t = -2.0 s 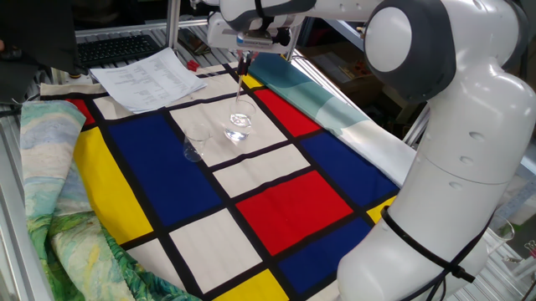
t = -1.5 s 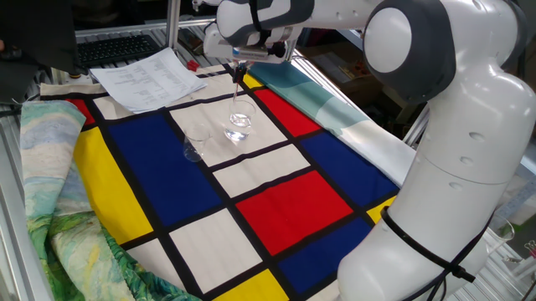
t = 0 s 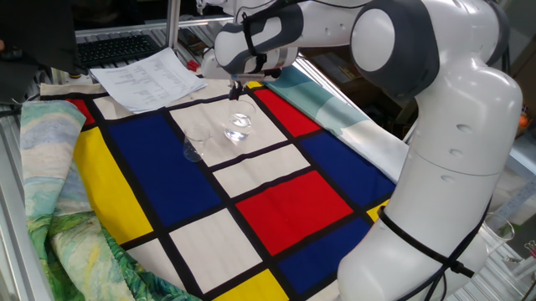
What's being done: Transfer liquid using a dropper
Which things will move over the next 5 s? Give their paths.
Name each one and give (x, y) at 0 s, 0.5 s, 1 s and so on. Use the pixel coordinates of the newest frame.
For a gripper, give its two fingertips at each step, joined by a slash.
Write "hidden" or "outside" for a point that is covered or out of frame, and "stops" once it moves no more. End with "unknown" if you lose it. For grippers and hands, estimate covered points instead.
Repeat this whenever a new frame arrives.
glass dropper with red bulb: (233, 107) (232, 107) (232, 108) (234, 119) stops
gripper: (234, 99)/(232, 99) (234, 99)/(232, 99) (234, 99)/(233, 99) (234, 99)/(233, 99) (234, 99)/(233, 99) (248, 101)/(220, 101) (251, 104)/(222, 104) (252, 103)/(222, 103) (252, 102)/(222, 103) (251, 103)/(221, 103) (249, 107)/(219, 107)

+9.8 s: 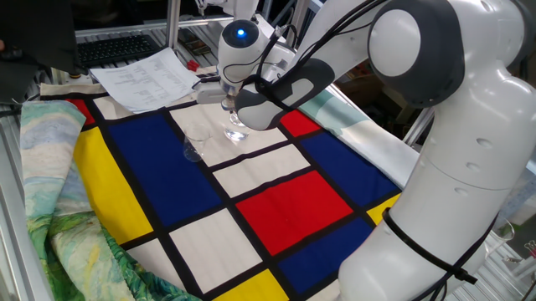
gripper: (250, 111)/(220, 113) (250, 110)/(220, 113) (236, 111)/(236, 111) (237, 111)/(237, 111) (238, 111)/(238, 111) (239, 111)/(239, 111) (239, 111)/(239, 111) (239, 111)/(239, 111) (239, 111)/(239, 111) (239, 111)/(239, 111) (253, 110)/(224, 113)

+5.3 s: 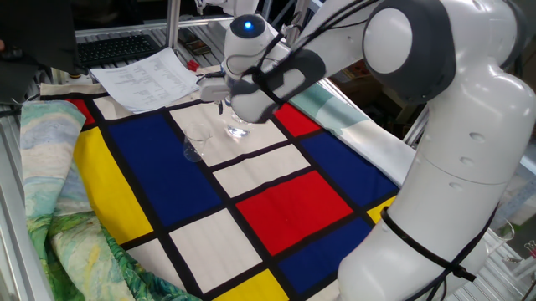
gripper: (251, 111)/(222, 113) (250, 111)/(222, 113) (250, 111)/(221, 113) (250, 111)/(221, 113) (250, 111)/(222, 113) (250, 111)/(222, 113) (250, 111)/(222, 113) (250, 111)/(222, 113) (237, 112)/(236, 112) stops

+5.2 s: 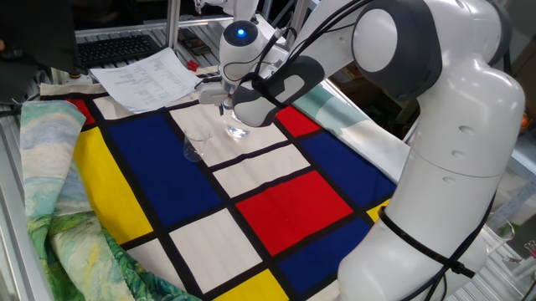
glass dropper with red bulb: (234, 122) (234, 122) (234, 122) (234, 122) (234, 122) (234, 122) (234, 122) (234, 122) (234, 122) (236, 119) (241, 111)
gripper: (237, 112)/(236, 112) (251, 110)/(222, 113) (251, 107)/(222, 110) (250, 109)/(221, 111) (250, 109)/(221, 111) (250, 109)/(221, 111) (250, 109)/(221, 111) (250, 109)/(221, 111) (237, 109)/(235, 109) (240, 106)/(238, 106) (245, 100)/(243, 100)

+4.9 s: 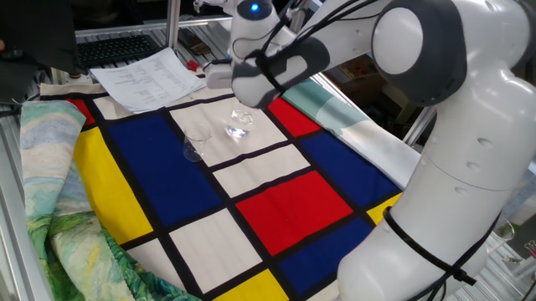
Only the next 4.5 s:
glass dropper with red bulb: (240, 111) (242, 110) (245, 100) (245, 97) (245, 93) (244, 88) (240, 82) (234, 81) (227, 85) (219, 90)
gripper: (244, 101)/(242, 101) (246, 100)/(244, 100) (248, 92)/(246, 92) (247, 88)/(245, 88) (246, 87)/(244, 87) (245, 82)/(243, 82) (242, 73)/(240, 73) (236, 75)/(234, 74) (230, 78)/(228, 77) (223, 82)/(221, 82)

